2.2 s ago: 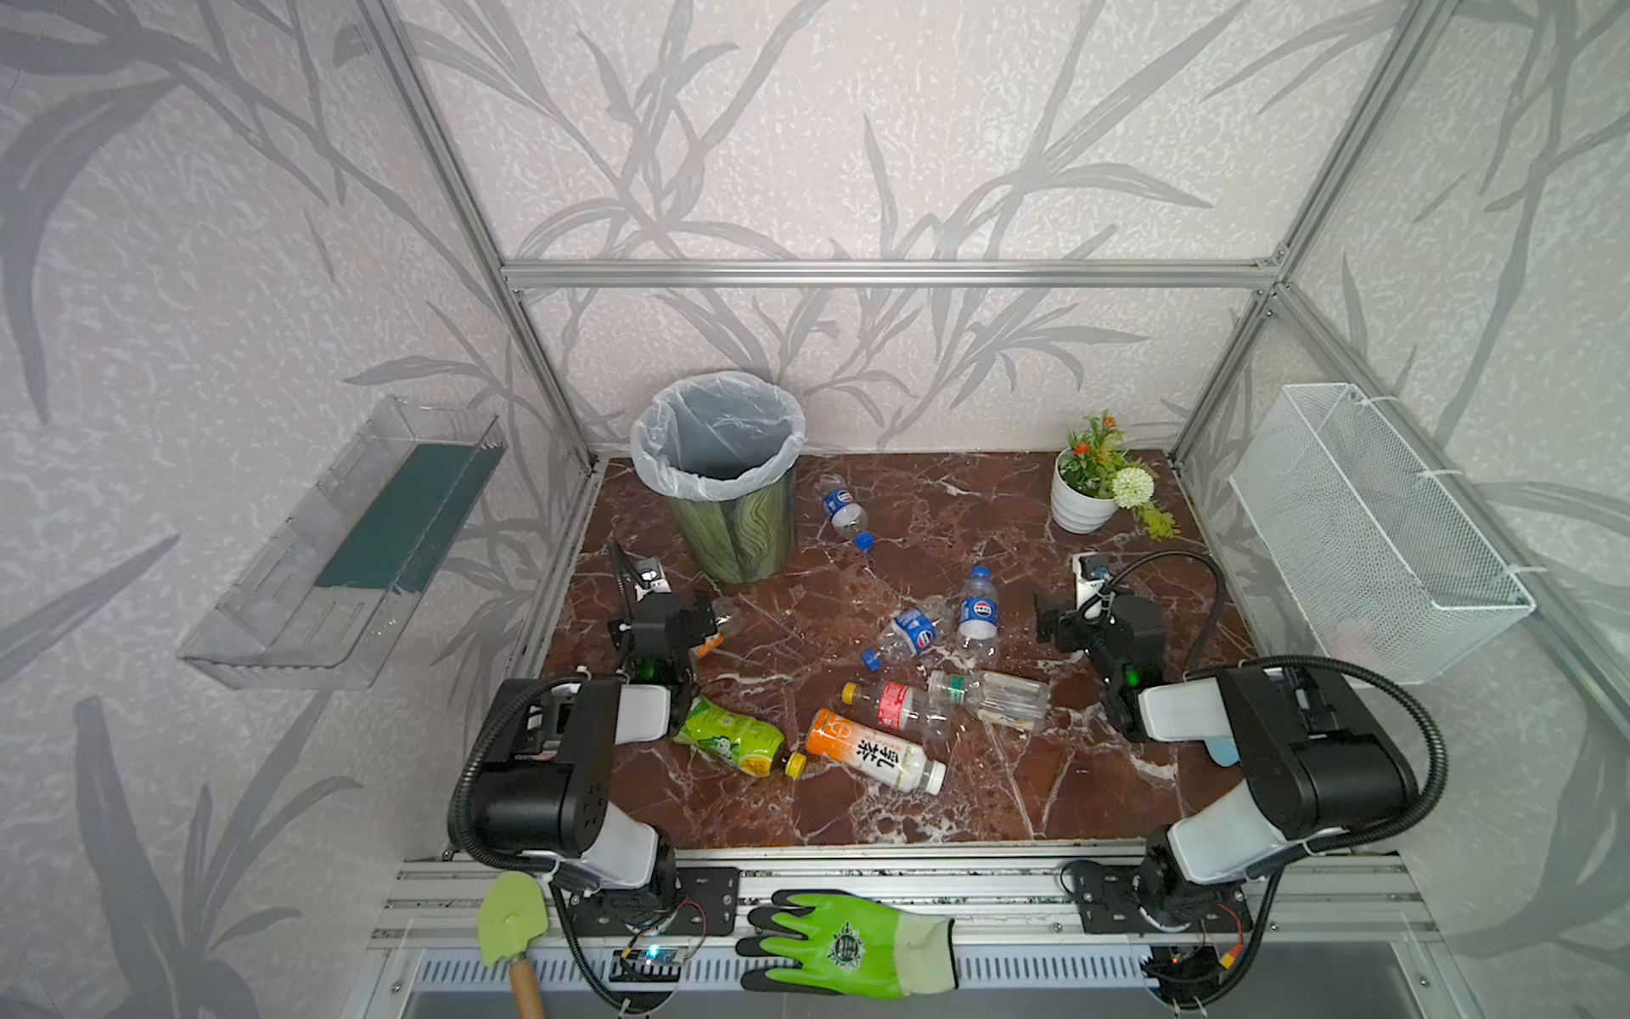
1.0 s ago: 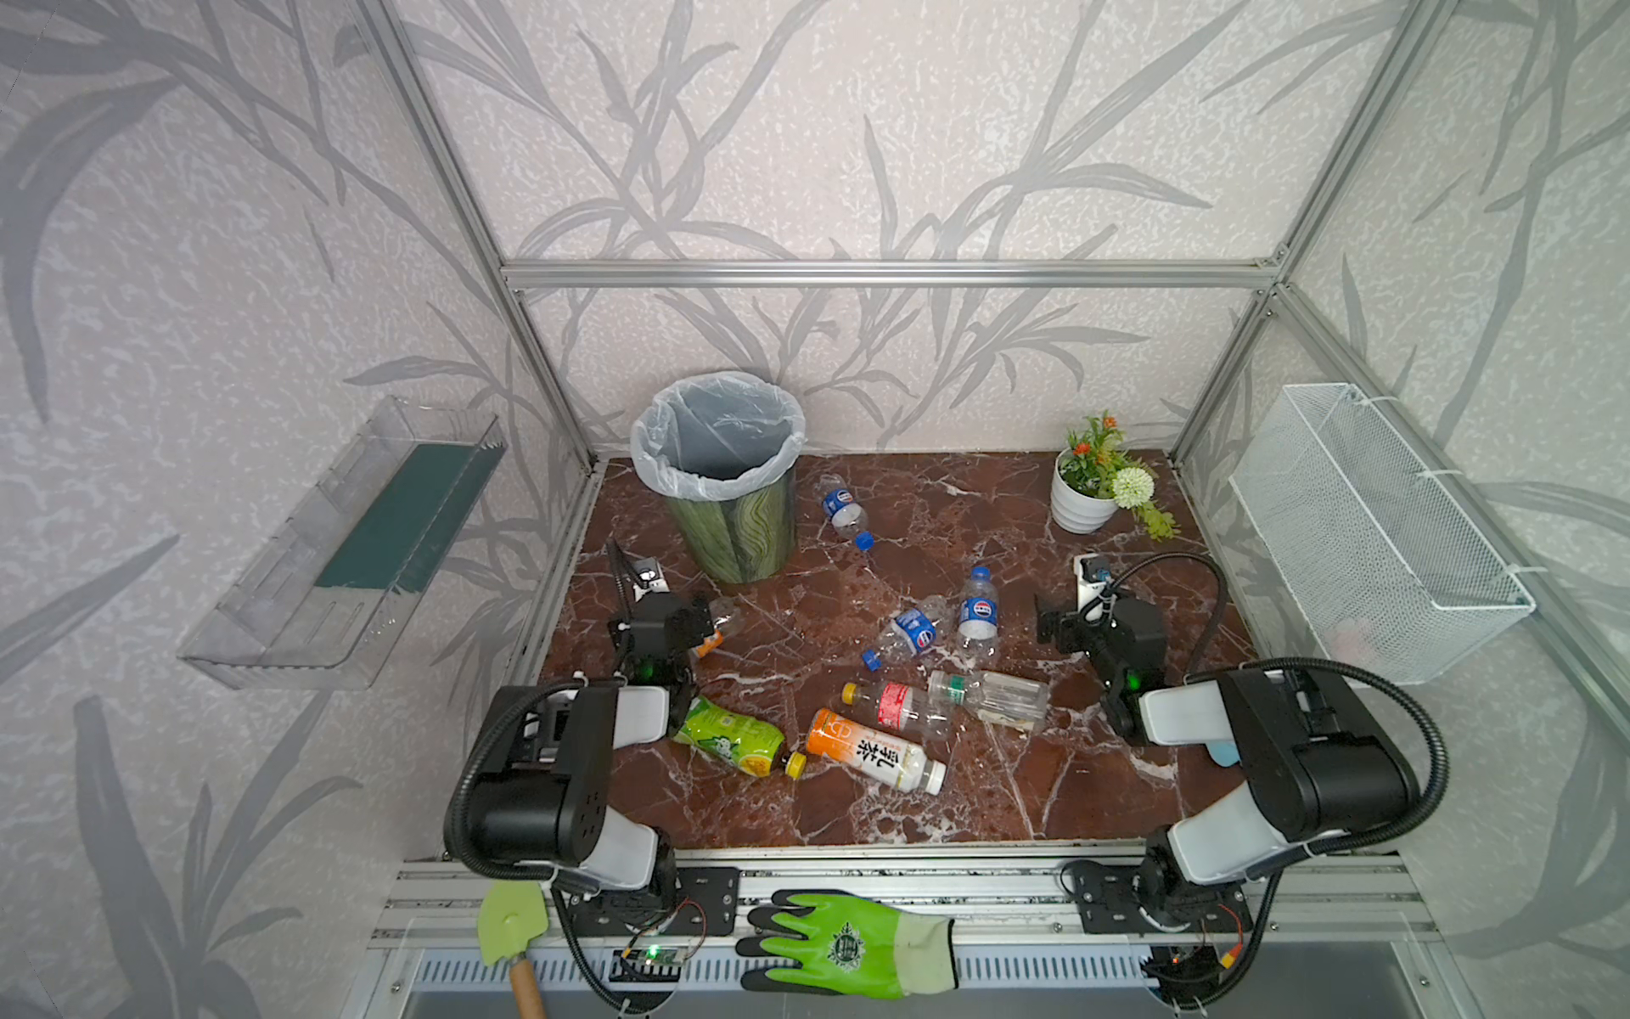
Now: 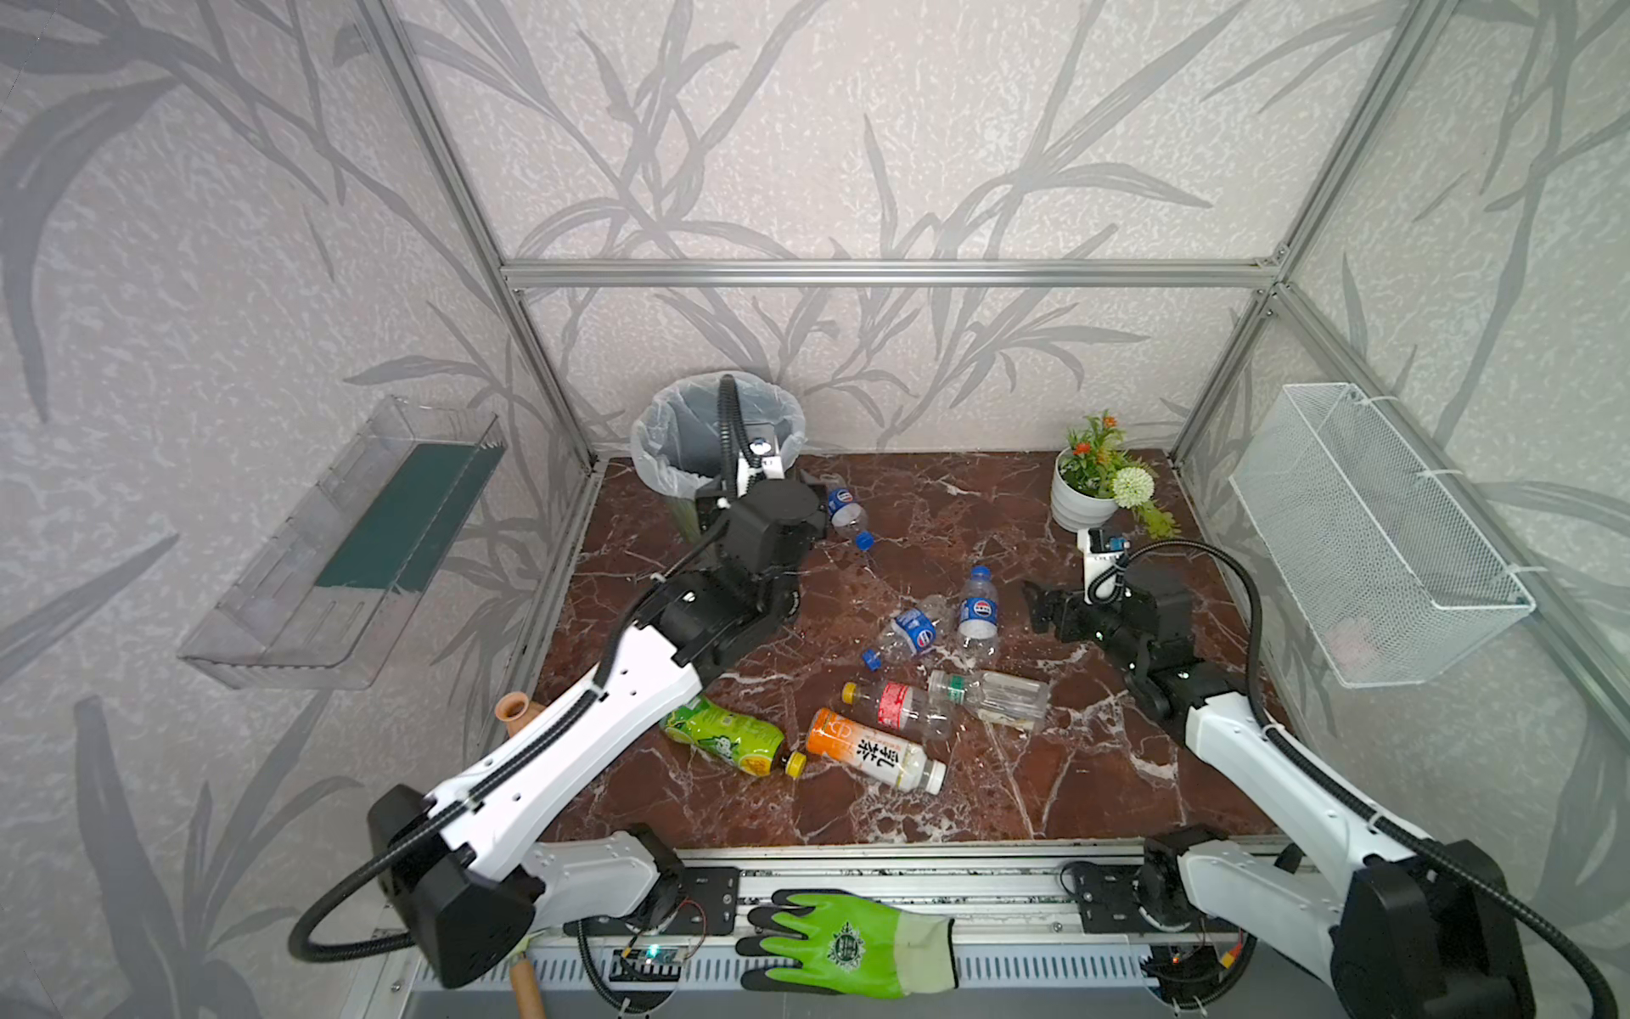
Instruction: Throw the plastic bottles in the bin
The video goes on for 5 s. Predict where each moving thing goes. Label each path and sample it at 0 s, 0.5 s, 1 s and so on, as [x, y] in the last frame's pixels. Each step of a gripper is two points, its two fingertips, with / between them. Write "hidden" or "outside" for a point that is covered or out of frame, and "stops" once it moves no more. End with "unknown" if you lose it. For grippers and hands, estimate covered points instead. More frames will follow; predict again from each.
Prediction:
blue-label water bottle: [843, 509] hidden [843, 509] [843, 509] [847, 505] [877, 472] [926, 416] [836, 357] [739, 336] hidden hidden
robot's left gripper: [724, 479]/[800, 475] [847, 489]/[911, 492] [829, 502]/[882, 495] [827, 516]/[870, 506] [826, 521]/[857, 511] [854, 489]/[883, 483] [907, 411]/[943, 415] [801, 345]/[852, 356] [714, 392]/[762, 389] [606, 388]/[690, 367] [601, 490]/[652, 452]
robot's right gripper: [1023, 584]/[1078, 577] [1032, 586]/[1090, 581] [1034, 595]/[1094, 587] [1034, 600]/[1094, 591] [1039, 595]/[1100, 586] [1044, 596]/[1105, 589] [1048, 593]/[1110, 586] [1039, 589]/[1099, 582] stops

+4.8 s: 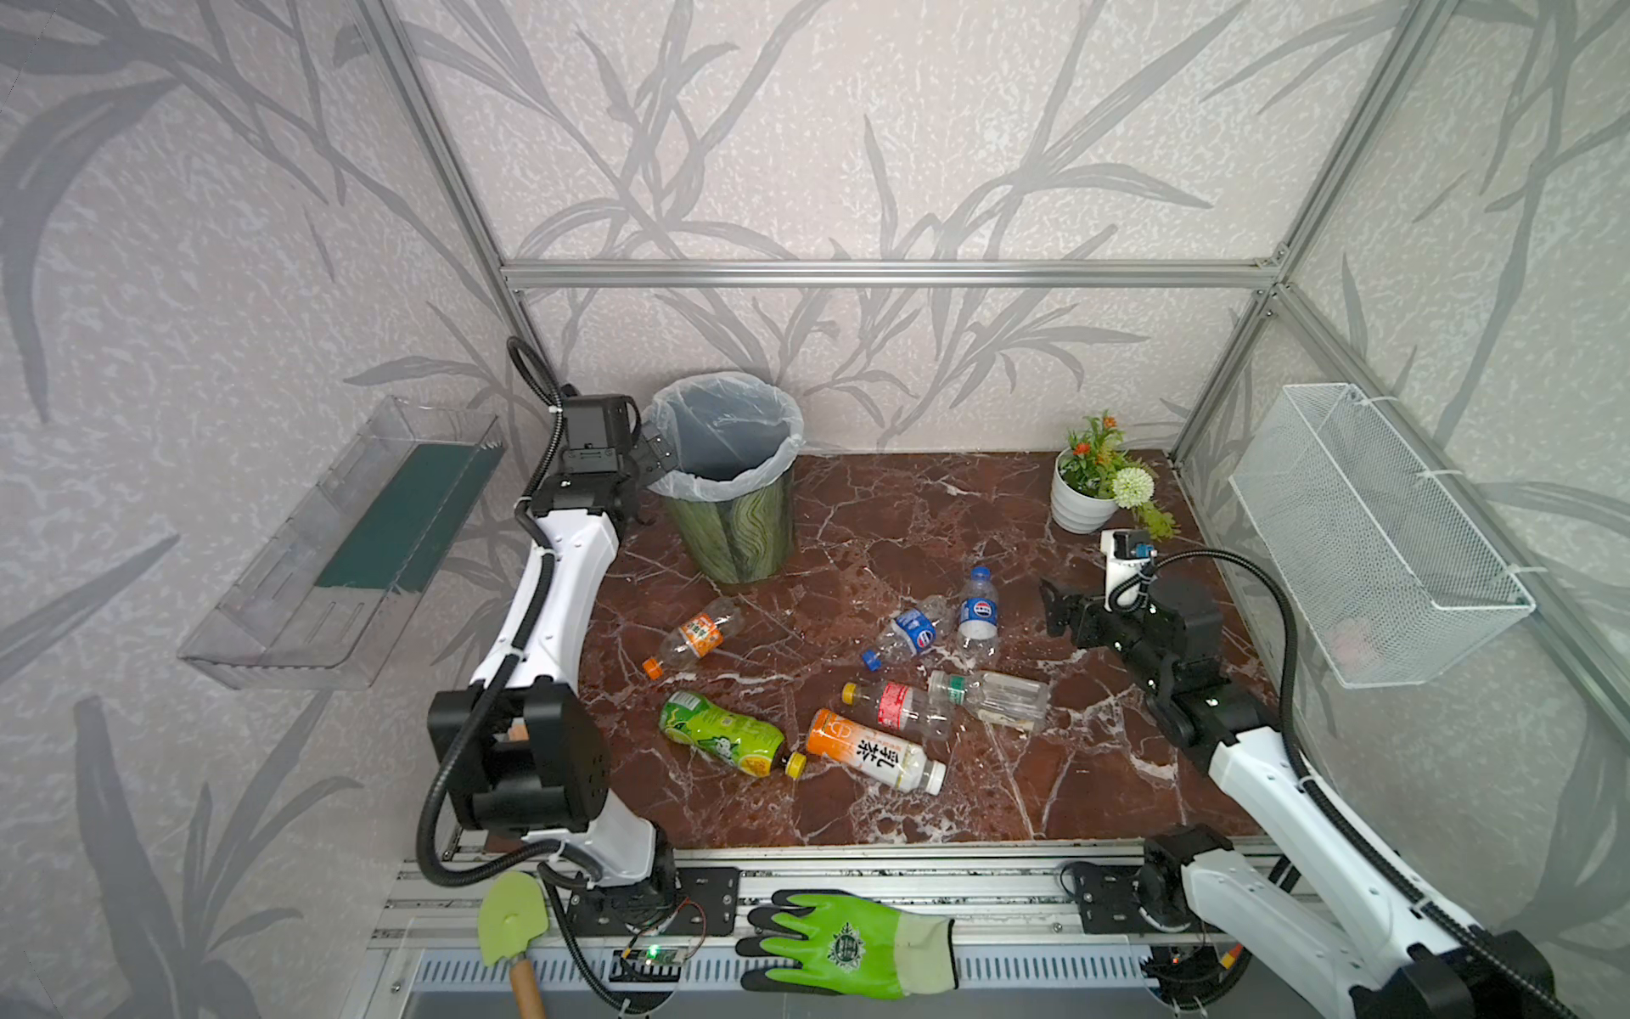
green bin with liner: [723, 476] [742, 475] [770, 475] [840, 483] [853, 476] stops
orange and white bottle: [871, 752] [871, 752] [871, 752] [871, 752] [871, 752] [871, 752] [871, 752] [868, 755] [862, 723] [874, 591] [922, 434]
robot's left gripper: [589, 476]/[649, 442] [635, 445]/[677, 410] [706, 445]/[744, 416] [781, 439]/[823, 413] [769, 424]/[816, 400] [662, 461]/[725, 436] [612, 507]/[681, 478] [602, 521]/[672, 491] [603, 533]/[672, 502] [603, 556]/[671, 524] [606, 584]/[670, 547]
robot's right gripper: [1040, 582]/[1099, 575] [1034, 591]/[1092, 585] [1034, 594]/[1092, 589] [998, 619]/[1048, 604] [892, 708]/[928, 657] [861, 769]/[881, 716] [853, 777]/[871, 725] [861, 784]/[872, 743] [850, 754]/[862, 720] [848, 609]/[871, 577] [912, 386]/[956, 358]

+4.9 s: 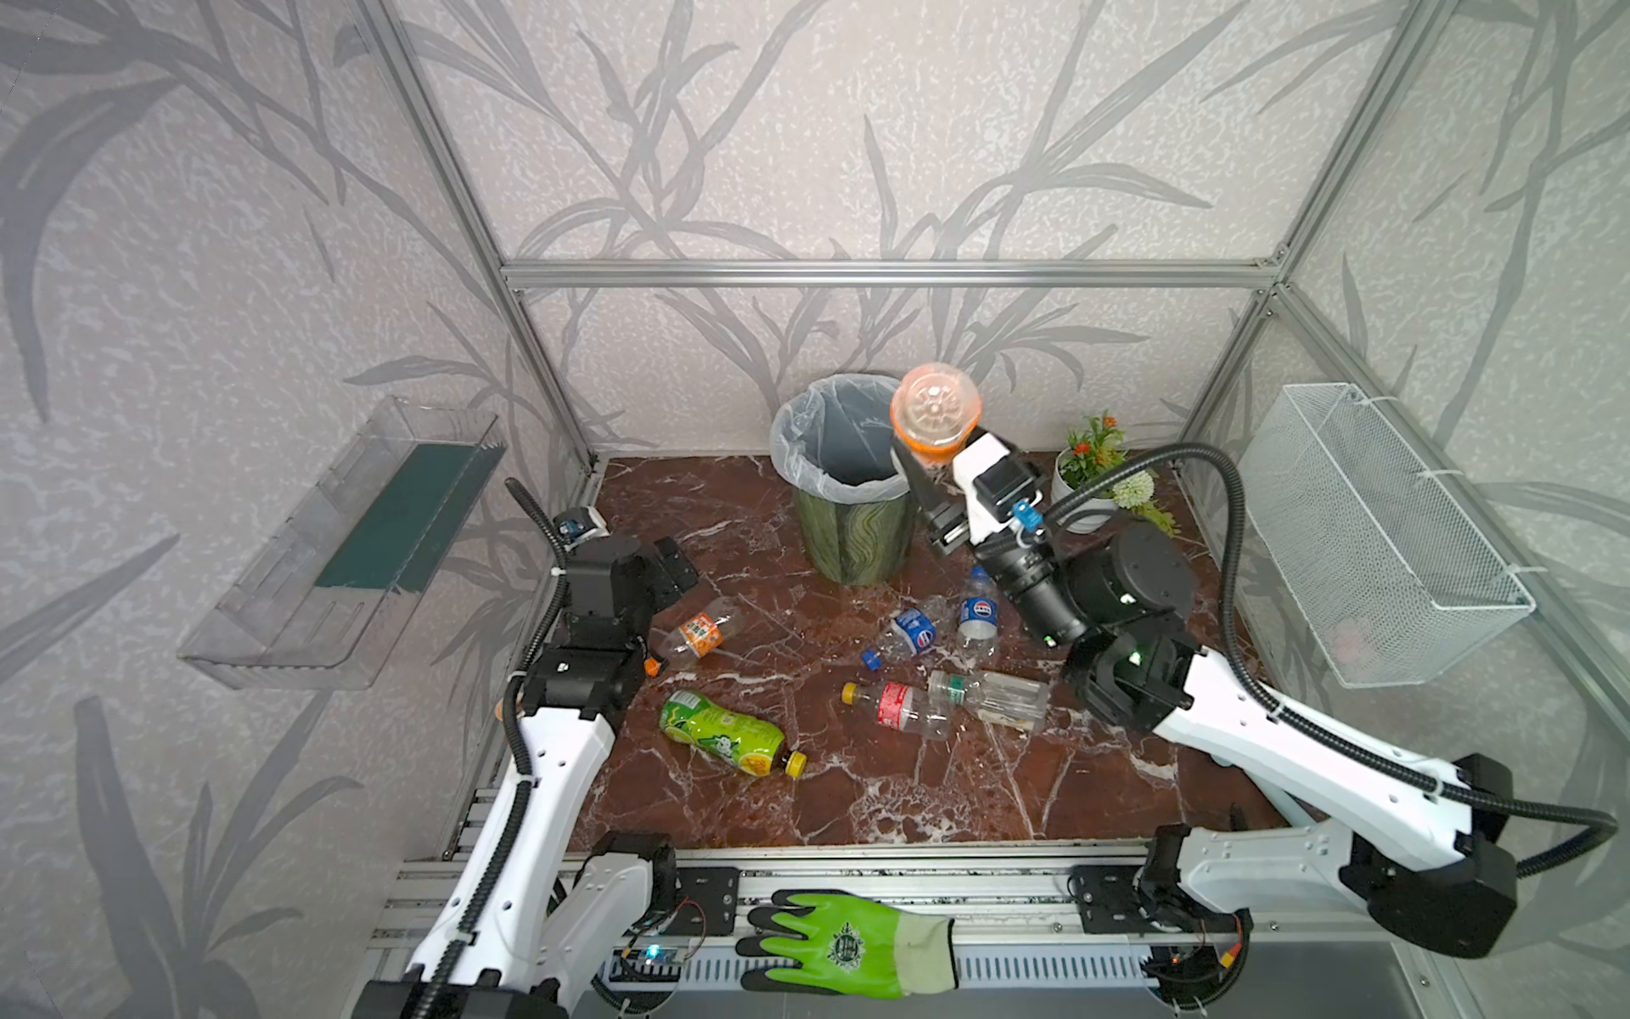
orange and white bottle: [937, 436] [863, 425] hidden hidden hidden hidden hidden hidden hidden hidden hidden
green bottle with yellow cap: [731, 736] [731, 736] [731, 736] [731, 736] [731, 736] [731, 736] [733, 736] [725, 697] [672, 520] [742, 361] [855, 375]
robot's left gripper: [605, 579]/[670, 543] [612, 603]/[675, 564] [608, 642]/[670, 594] [650, 722]/[702, 664] [691, 763]/[734, 702] [712, 766]/[751, 712] [727, 750]/[751, 717] [723, 724]/[745, 691] [653, 532]/[693, 510] [714, 332]/[766, 330] [819, 379]/[884, 385]
robot's right gripper: [895, 435]/[937, 404] [838, 393]/[893, 363] [961, 362]/[1043, 327] [1007, 516]/[1076, 500] [1042, 546]/[1111, 542] [1045, 550]/[1113, 548] [1047, 551]/[1116, 550] [1048, 552]/[1116, 551] [1051, 551]/[1120, 550] [1068, 547]/[1140, 550] [1087, 557]/[1160, 561]

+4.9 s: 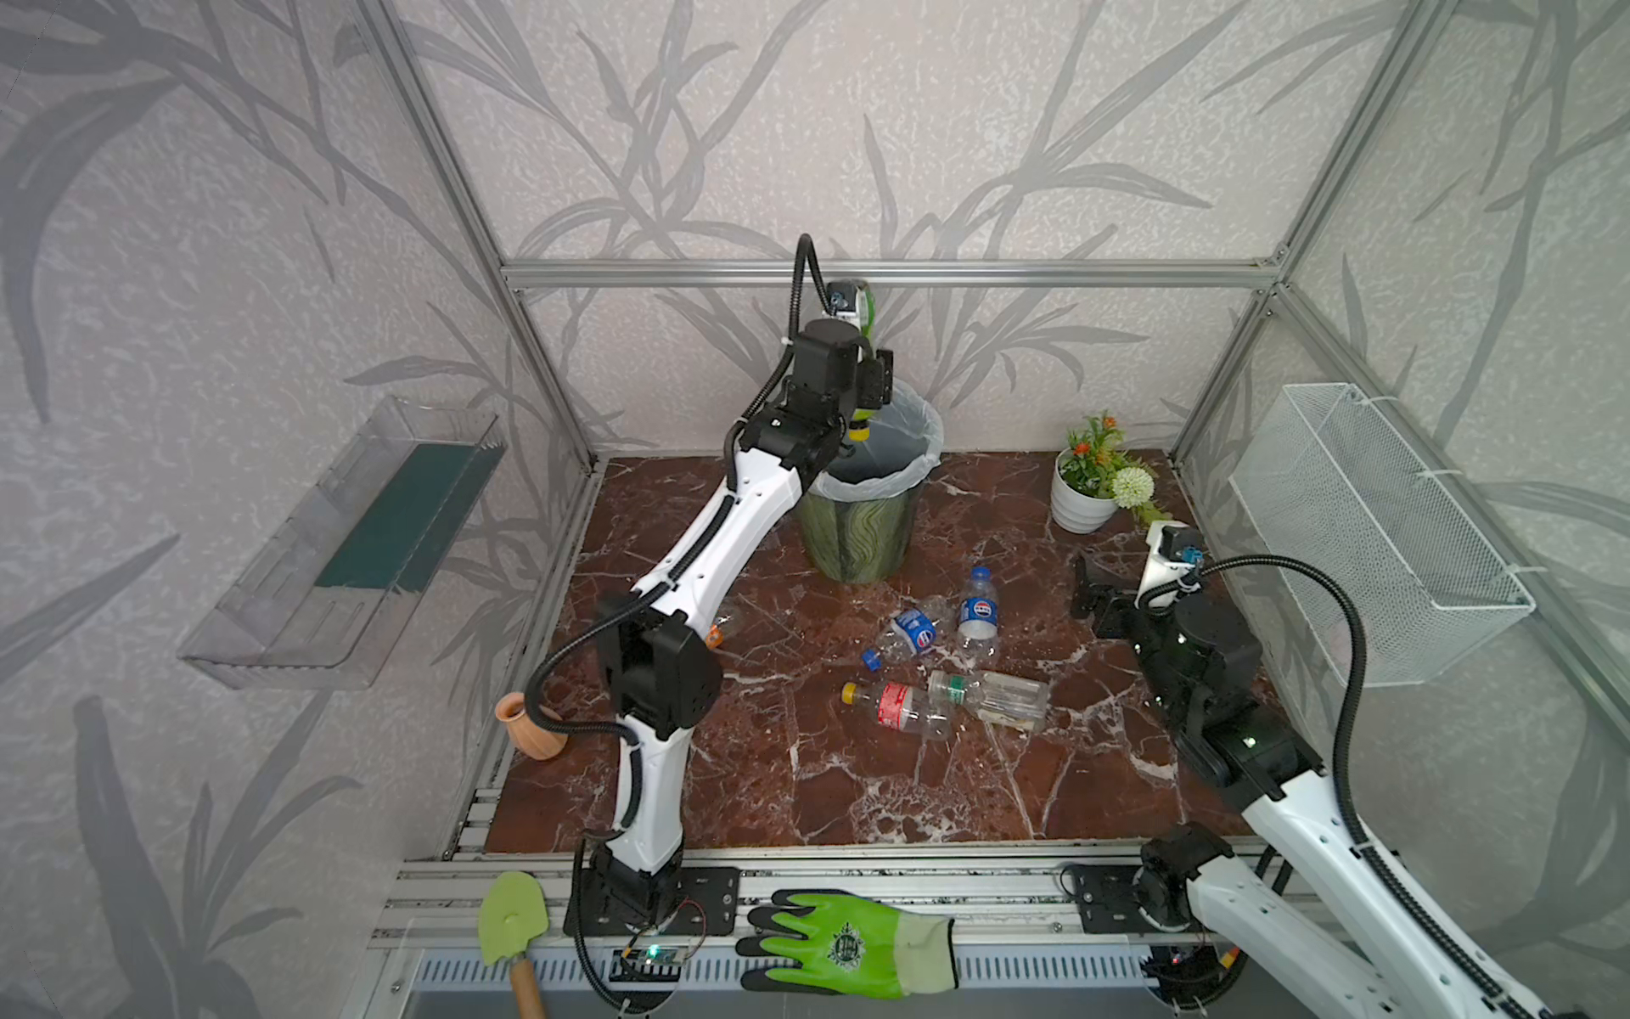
green bottle with yellow cap: [856, 362] [853, 427] [851, 479] stops
clear bottle with green band: [993, 698] [993, 698] [993, 698] [993, 698] [993, 698] [993, 698] [993, 698] [1007, 698] [1034, 703] [1056, 687] [1090, 568]
robot's left gripper: [834, 346]/[886, 351] [758, 350]/[839, 354] [734, 475]/[807, 471] [702, 500]/[775, 488] [700, 508]/[772, 496] [692, 524]/[764, 512] [692, 534]/[763, 521] [689, 537]/[761, 524] [688, 541]/[760, 528] [683, 546]/[753, 531] [663, 568]/[732, 546]
robot's right gripper: [1081, 554]/[1154, 557] [1087, 566]/[1162, 571] [1043, 609]/[1106, 608] [1037, 650]/[1091, 680] [1015, 678]/[1057, 734] [1006, 683]/[1044, 744] [995, 672]/[1030, 734] [1006, 666]/[1035, 726] [1047, 677]/[1068, 721] [1077, 669]/[1096, 704] [1095, 571]/[1119, 596]

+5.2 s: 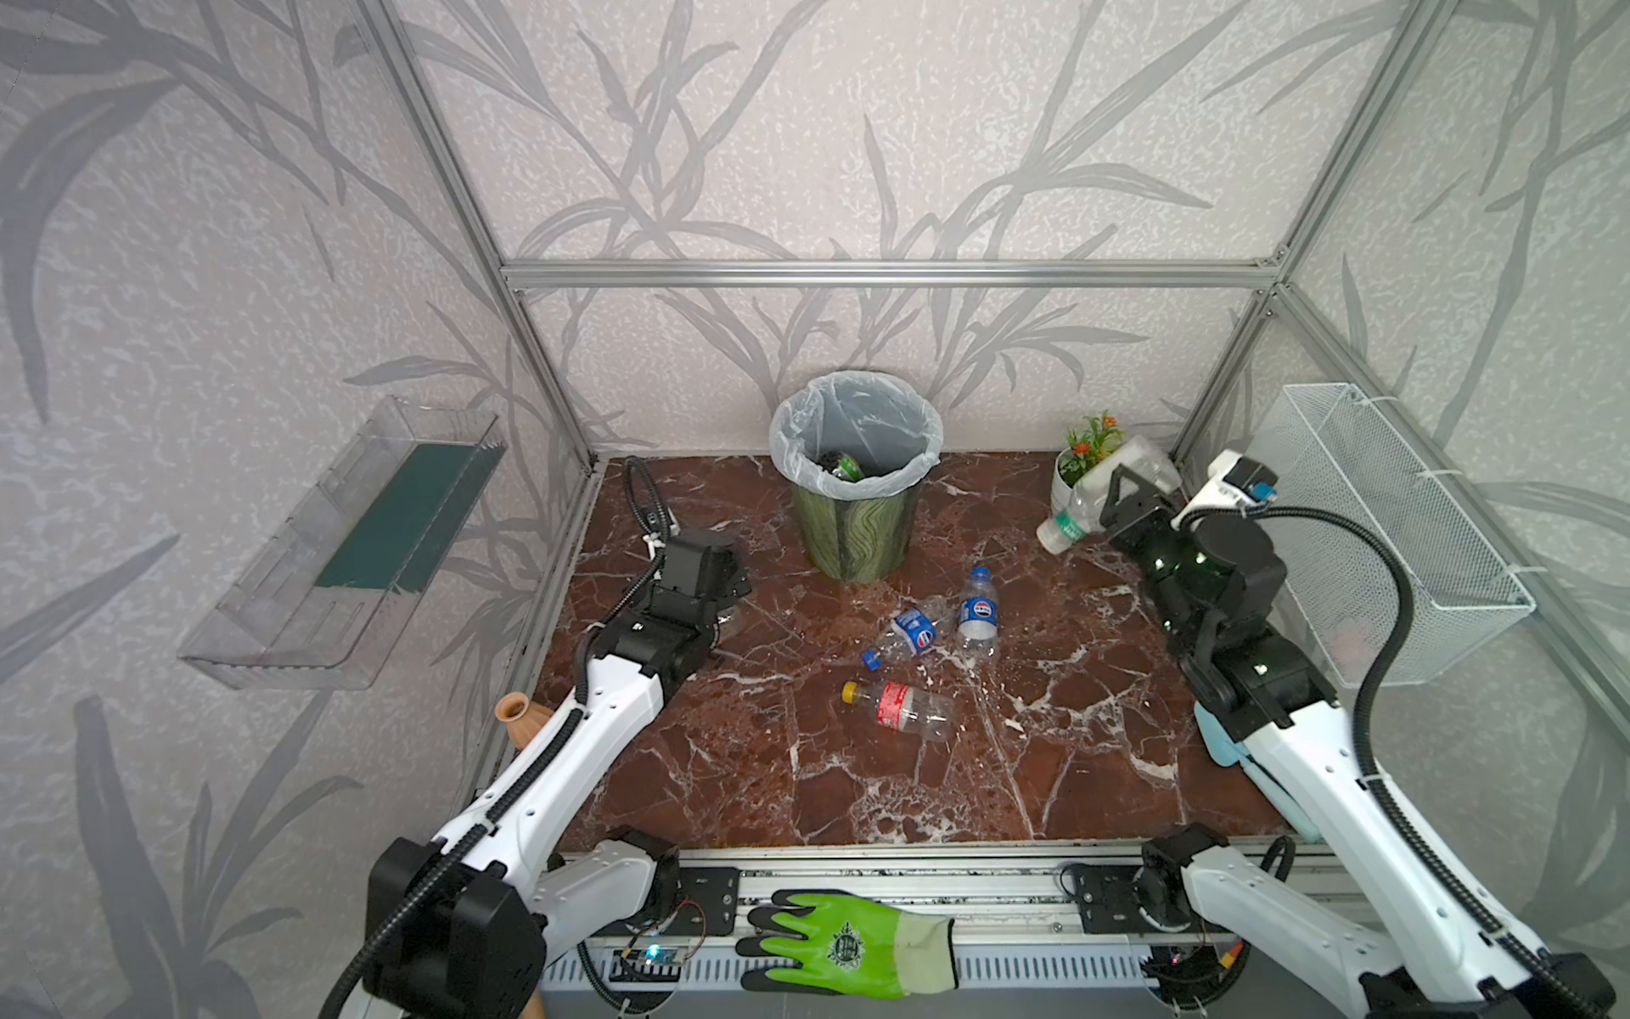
clear bottle with green band: [1108, 497] [950, 334] [876, 442] [861, 464] stops
small bottle with orange cap: hidden [693, 639] [693, 639] [693, 639] [693, 639] [693, 639] [693, 639] [699, 639] [708, 606] [665, 454] [830, 359]
robot's left gripper: [654, 582]/[721, 556] [646, 601]/[711, 568] [632, 607]/[698, 571] [629, 646]/[684, 596] [641, 656]/[693, 608] [657, 602]/[715, 601] [680, 621]/[725, 646] [692, 634]/[726, 655] [709, 595]/[731, 602] [666, 449]/[696, 450] [818, 342]/[852, 346]
robot's right gripper: [1118, 471]/[1145, 491] [958, 307]/[987, 315] [927, 336]/[987, 340] [1030, 465]/[1086, 479] [1044, 559]/[1091, 587] [1045, 566]/[1089, 599] [1048, 566]/[1090, 599] [1062, 564]/[1102, 599] stops

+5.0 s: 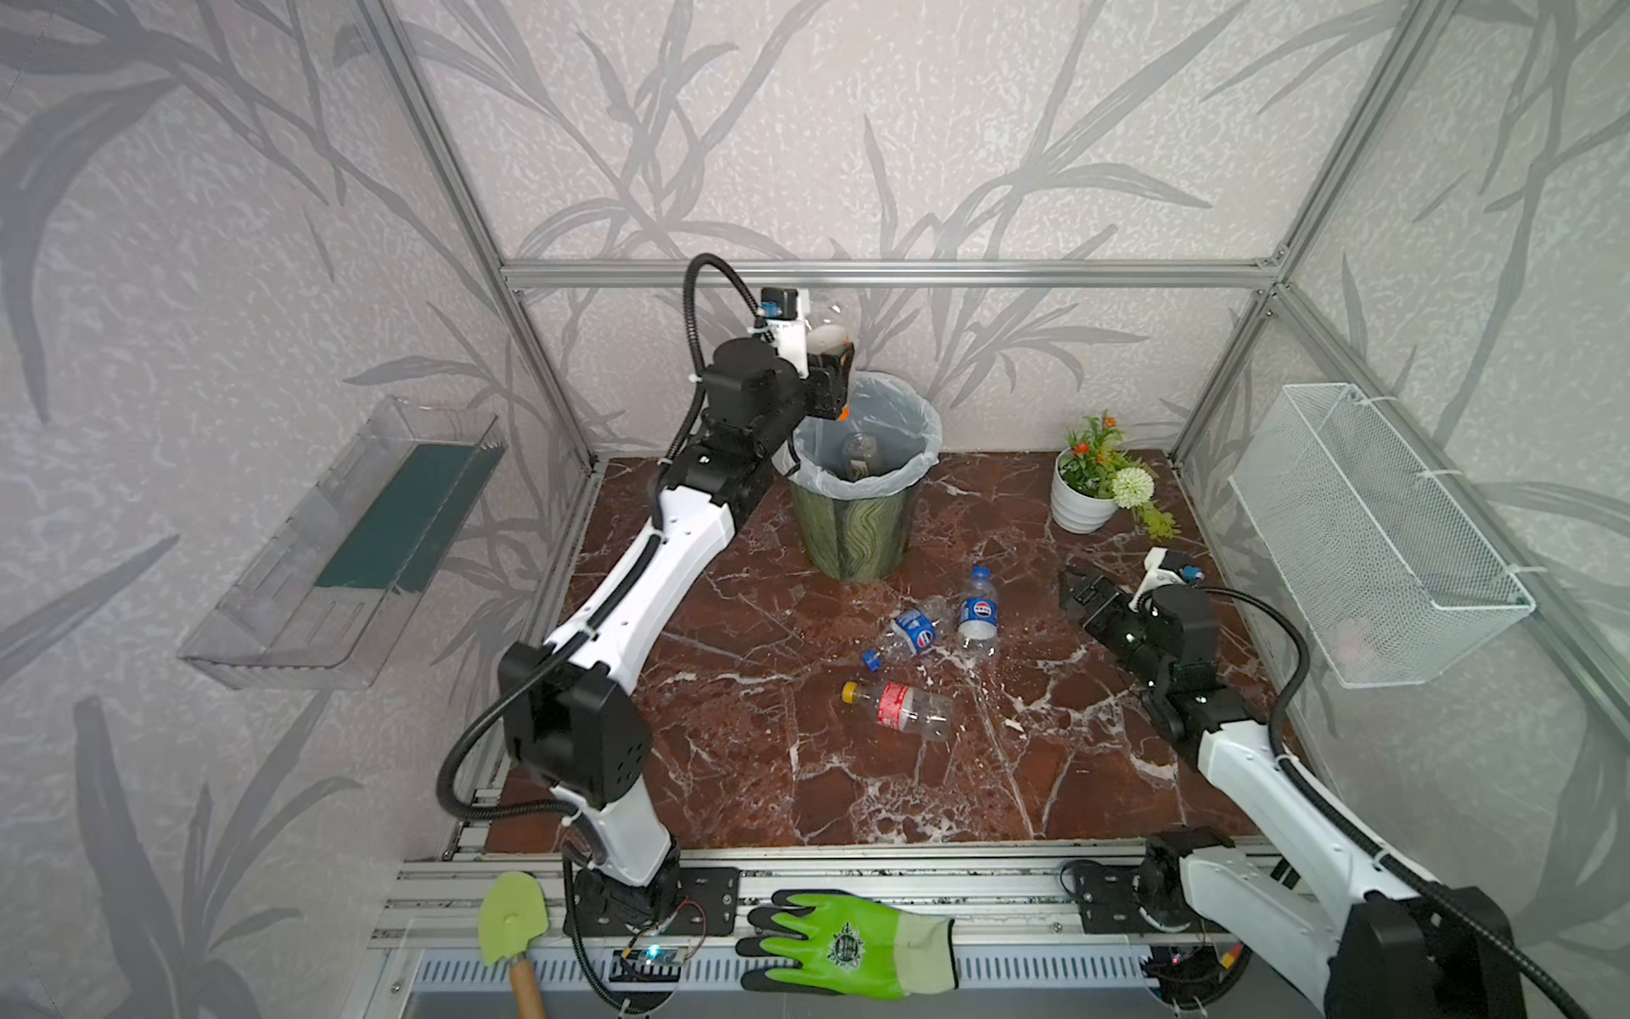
small bottle with orange cap: [830, 359] [866, 466] [866, 466] [866, 466] [866, 466] [866, 466] [866, 466] [866, 466] [866, 466] hidden hidden
blue-label water bottle: [978, 616] [978, 616] [978, 616] [978, 616] [978, 616] [980, 616] [1002, 584] [1049, 494] [953, 344] [858, 469] [858, 469]
robot's left gripper: [818, 342]/[852, 346] [748, 350]/[825, 362] [706, 487]/[779, 487] [668, 556]/[737, 538] [655, 570]/[720, 544] [656, 570]/[721, 544] [661, 577]/[725, 552] [669, 597]/[730, 571] [674, 605]/[735, 578] [673, 601]/[735, 577] [706, 596]/[772, 587]
robot's right gripper: [1062, 570]/[1101, 601] [1064, 578]/[1104, 610] [1026, 579]/[1070, 605] [983, 591]/[1028, 608] [960, 610]/[1004, 620] [958, 622]/[997, 628] [969, 609]/[1000, 613] [1020, 501]/[1049, 504] [922, 351]/[949, 351] [903, 371]/[964, 365] [984, 511]/[1040, 515]

